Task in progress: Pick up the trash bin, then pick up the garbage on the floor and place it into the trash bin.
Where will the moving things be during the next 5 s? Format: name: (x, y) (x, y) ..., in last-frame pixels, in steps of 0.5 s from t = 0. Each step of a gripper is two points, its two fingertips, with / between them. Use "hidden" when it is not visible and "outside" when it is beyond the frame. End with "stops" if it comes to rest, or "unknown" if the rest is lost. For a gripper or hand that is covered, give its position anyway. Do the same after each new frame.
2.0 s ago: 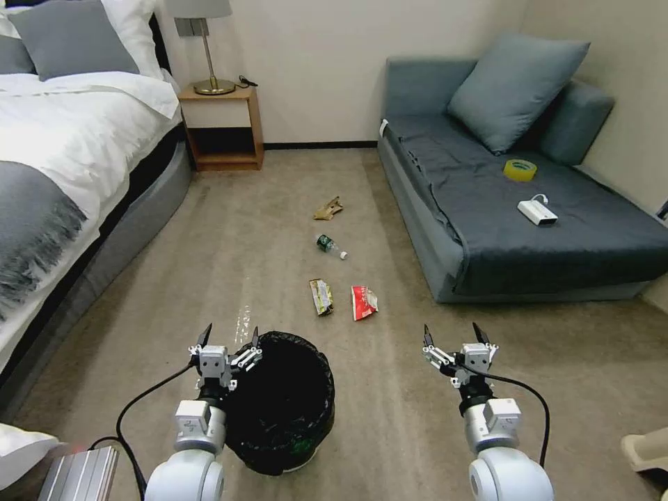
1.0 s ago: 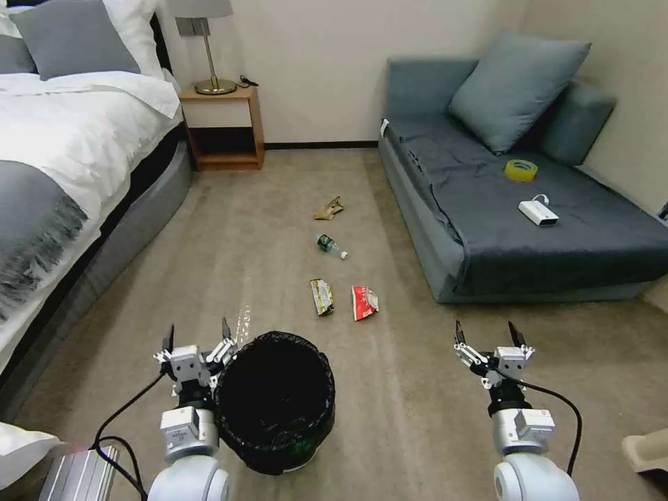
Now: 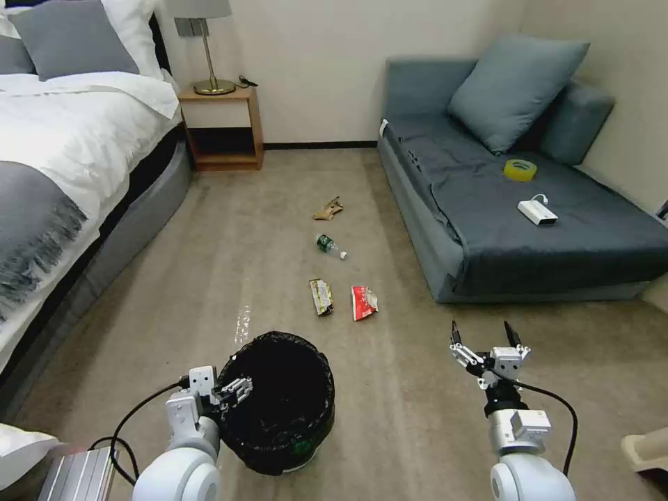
black-lined trash bin: (276, 403) (278, 402) (280, 400) (276, 394) (260, 381) (245, 367) (230, 353) (220, 348) stops
red and white wrapper: (363, 303) (363, 303) (363, 303) (363, 303) (363, 303) (363, 303) (363, 303) (364, 309) (367, 333) (371, 366) (376, 412)
yellow and white wrapper: (322, 296) (322, 296) (322, 296) (322, 296) (322, 296) (322, 296) (322, 296) (321, 303) (321, 326) (320, 358) (319, 403)
plastic bottle with green label: (330, 246) (330, 246) (330, 246) (330, 246) (330, 246) (330, 246) (330, 246) (330, 251) (330, 267) (330, 289) (331, 318)
robot's left gripper: (200, 383)/(246, 374) (214, 386)/(243, 380) (229, 387)/(233, 386) (228, 382)/(230, 381) (221, 363)/(224, 363) (181, 343)/(184, 342) (171, 340)/(173, 339) (161, 337)/(163, 336) stops
robot's right gripper: (505, 326)/(455, 325) (508, 329)/(458, 326) (513, 330)/(462, 327) (510, 327)/(460, 324) (490, 325)/(442, 329) (480, 329)/(433, 336) (478, 330)/(431, 337) (475, 332)/(429, 340) (473, 331)/(427, 339) (473, 329)/(426, 337) (462, 326)/(416, 337)

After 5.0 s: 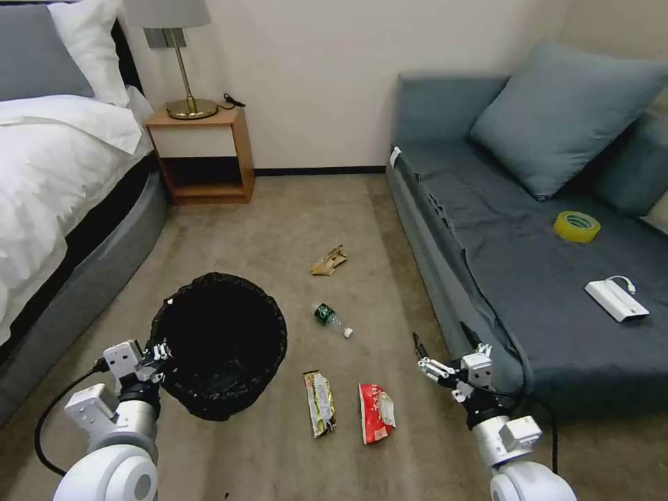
black-lined trash bin: (218, 345) (222, 347) (216, 349) (209, 351) (207, 351) (213, 351) (226, 351) (248, 363) (262, 370) (268, 374) (257, 369)
red and white wrapper: (376, 412) (375, 408) (375, 408) (375, 408) (378, 407) (385, 404) (377, 355) (362, 313) (316, 345) (284, 373) (262, 388)
robot's left gripper: (161, 336)/(163, 335) (164, 335)/(167, 334) (152, 332)/(155, 331) (147, 339)/(150, 338) (146, 341)/(148, 341) (156, 336)/(159, 336) (170, 335)/(172, 334) (210, 342)/(212, 342) (219, 350)/(221, 349) (216, 352)/(218, 351) (203, 351)/(205, 350)
robot's right gripper: (462, 326)/(416, 337) (418, 368)/(380, 374) (409, 400)/(374, 407) (388, 400)/(357, 408) (390, 401)/(369, 407) (390, 402)/(385, 403) (386, 365)/(386, 365) (364, 281)/(364, 282) (309, 345)/(309, 346) (290, 369)/(290, 369) (281, 359)/(265, 383)

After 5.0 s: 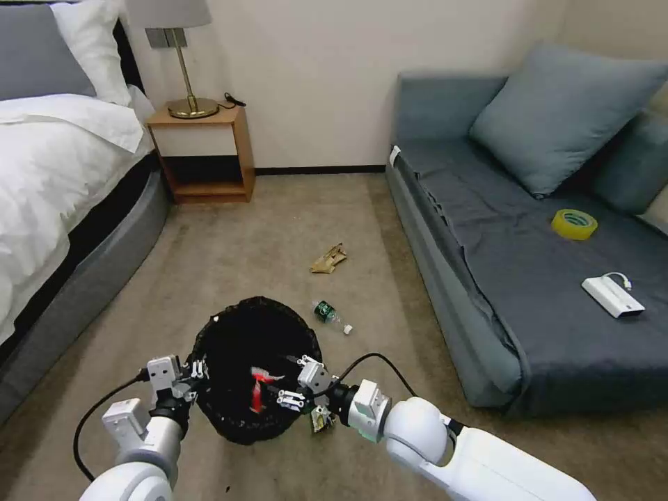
black-lined trash bin: (257, 369) (239, 356) (228, 349) (227, 348) (232, 351) (225, 356) (213, 357) (209, 358) (206, 358) stops
red and white wrapper: (262, 388) (257, 375) (247, 367) (246, 366) (250, 368) (243, 374) (233, 374) (230, 376) stops
robot's left gripper: (203, 351)/(205, 350) (184, 339)/(186, 339) (171, 332)/(173, 331) (168, 334)/(170, 333) (181, 329)/(184, 328) (174, 334)/(176, 334) (158, 340)/(160, 340) (154, 342)/(156, 341) stops
robot's right gripper: (281, 359)/(265, 383) (311, 307)/(279, 340) (361, 328)/(330, 351) (342, 379)/(314, 405) (338, 399)/(310, 424) (340, 400)/(310, 420) (346, 408)/(316, 424) (335, 407)/(306, 426) (334, 410)/(307, 428) (332, 414)/(315, 425) (340, 406)/(314, 427)

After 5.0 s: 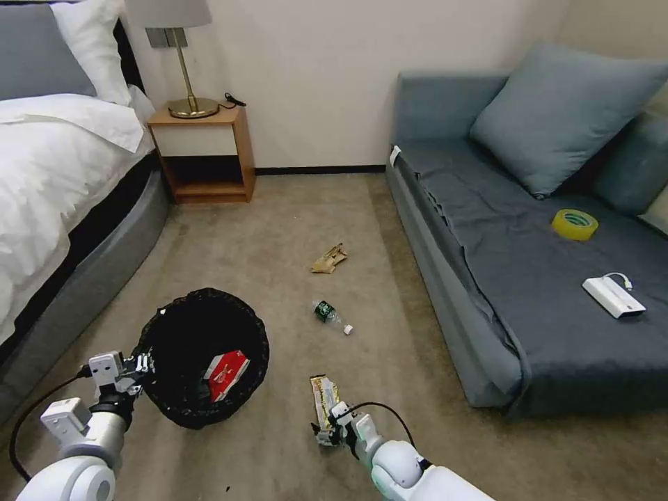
black-lined trash bin: (202, 358) (200, 357) (198, 356) (197, 356) (202, 354) (212, 350) (227, 348) (229, 350) (231, 352) (229, 351) (224, 346)
red and white wrapper: (225, 374) (223, 374) (221, 373) (220, 372) (224, 370) (232, 368) (245, 366) (250, 368) (254, 370) (254, 369) (246, 364)
yellow and white wrapper: (327, 406) (326, 405) (326, 401) (326, 394) (330, 345) (323, 286) (257, 295) (248, 328) (238, 360) (229, 378) (221, 374)
robot's left gripper: (149, 342)/(151, 342) (147, 341)/(149, 340) (145, 339)/(148, 339) (144, 339)/(147, 339) (145, 339)/(147, 339) (159, 333)/(162, 332) (175, 329)/(178, 328) (185, 327)/(187, 326) (187, 333)/(190, 333) (180, 335)/(182, 335) (174, 327)/(176, 327)
robot's right gripper: (340, 406)/(314, 427) (346, 405)/(319, 428) (341, 412)/(324, 427) (333, 413)/(331, 415) (339, 374)/(339, 374) (336, 293)/(336, 293) (269, 316)/(269, 316) (253, 353)/(253, 353) (254, 356)/(243, 372) (312, 298)/(281, 329) (395, 296)/(354, 319)

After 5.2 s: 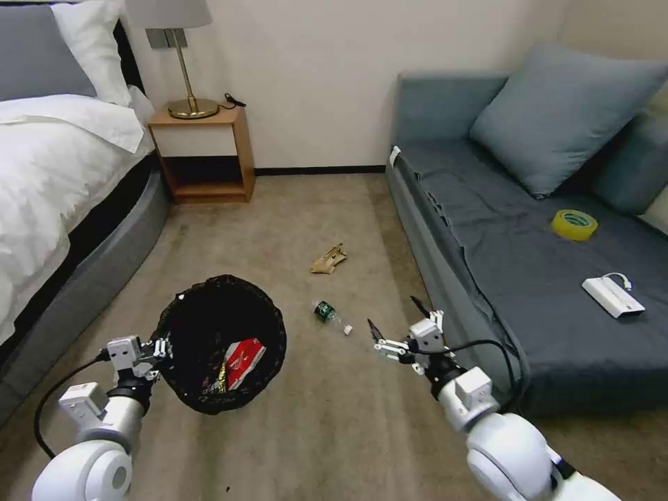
black-lined trash bin: (221, 344) (201, 338) (198, 336) (198, 336) (198, 336) (195, 336) (192, 336) (192, 337) (200, 338) (208, 337) (202, 338)
red and white wrapper: (243, 362) (228, 355) (226, 353) (227, 353) (227, 353) (224, 352) (221, 352) (220, 353) (227, 355) (233, 355) (225, 356)
yellow and white wrapper: (217, 373) (201, 367) (200, 367) (200, 366) (200, 366) (198, 366) (195, 367) (194, 368) (201, 368) (207, 367) (200, 368)
plastic bottle with green label: (331, 316) (331, 316) (331, 316) (331, 317) (331, 318) (330, 338) (329, 362) (330, 405) (331, 439) stops
robot's left gripper: (165, 327)/(168, 326) (144, 322)/(146, 321) (141, 324)/(143, 323) (144, 323)/(146, 322) (142, 322)/(145, 322) (139, 322)/(141, 321) (134, 323)/(136, 322) (133, 324)/(135, 323) (145, 324)/(147, 323) (153, 321)/(156, 320) (147, 321)/(149, 320)
robot's right gripper: (418, 301)/(374, 323) (429, 306)/(384, 328) (424, 307)/(379, 331) (425, 309)/(380, 333) (420, 311)/(375, 335) (419, 312)/(375, 336) (417, 313)/(373, 338) (412, 314)/(368, 339) (382, 332)/(344, 359) (348, 369)/(316, 395) (337, 397)/(311, 428)

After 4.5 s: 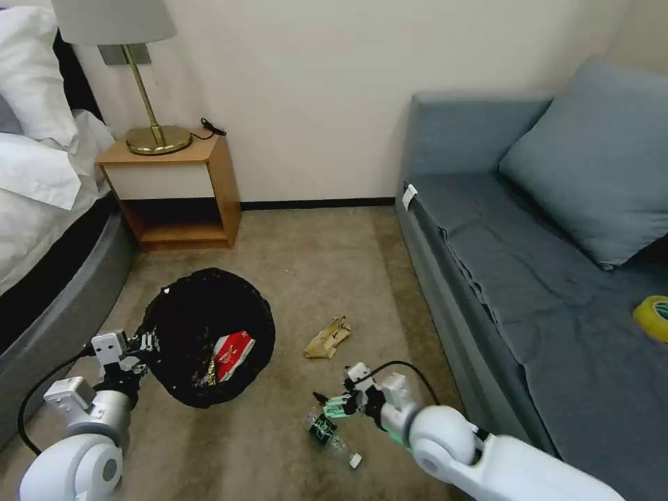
black-lined trash bin: (208, 337) (202, 338) (196, 341) (191, 343) (188, 343) (187, 345) (186, 347) (185, 349) (198, 349) (212, 349) (223, 349)
red and white wrapper: (233, 355) (225, 356) (219, 359) (215, 361) (213, 360) (212, 362) (211, 363) (210, 365) (222, 366) (234, 367) (245, 367)
yellow and white wrapper: (207, 367) (200, 368) (194, 371) (190, 373) (187, 374) (186, 375) (186, 377) (185, 379) (197, 379) (209, 379) (220, 379)
plastic bottle with green label: (330, 437) (330, 437) (330, 437) (330, 437) (329, 436) (331, 428) (335, 420) (338, 411) (319, 350) (299, 290) (272, 252)
robot's left gripper: (153, 321)/(156, 320) (147, 321)/(149, 320) (143, 322)/(145, 322) (138, 326)/(140, 325) (133, 327)/(136, 327) (131, 329)/(134, 328) (129, 331)/(131, 330) (131, 333)/(133, 333) (142, 332)/(144, 332) (160, 334)/(162, 333) (175, 332)/(177, 332)
robot's right gripper: (348, 369)/(316, 395) (337, 397)/(311, 428) (333, 414)/(309, 446) (326, 414)/(302, 444) (325, 419)/(302, 447) (320, 428)/(313, 437) (319, 428)/(317, 430) (328, 396)/(326, 398) (333, 358)/(331, 359) (316, 272)/(314, 274) (256, 235)/(253, 237)

